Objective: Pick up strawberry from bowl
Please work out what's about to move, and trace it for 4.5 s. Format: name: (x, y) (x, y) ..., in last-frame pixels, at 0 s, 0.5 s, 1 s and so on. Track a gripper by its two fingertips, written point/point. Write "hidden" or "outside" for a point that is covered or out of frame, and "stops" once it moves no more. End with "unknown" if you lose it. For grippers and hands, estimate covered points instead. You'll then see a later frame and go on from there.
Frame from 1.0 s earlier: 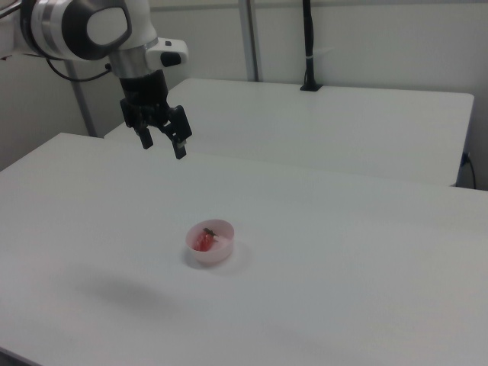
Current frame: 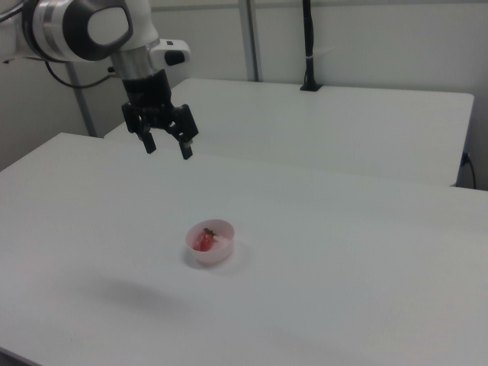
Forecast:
red strawberry: (204, 241) (204, 241) (204, 241) (206, 239) (209, 234) (211, 230) (238, 230) (265, 230) (277, 231) (275, 233)
black robot gripper: (151, 151)/(188, 157) (173, 184)/(208, 189) (195, 218)/(228, 221) (204, 230)/(232, 234) (205, 229)/(227, 234) (205, 227)/(221, 233) (227, 223)/(248, 230) (251, 219)/(276, 226) (226, 189)/(255, 197) (169, 143)/(201, 153)

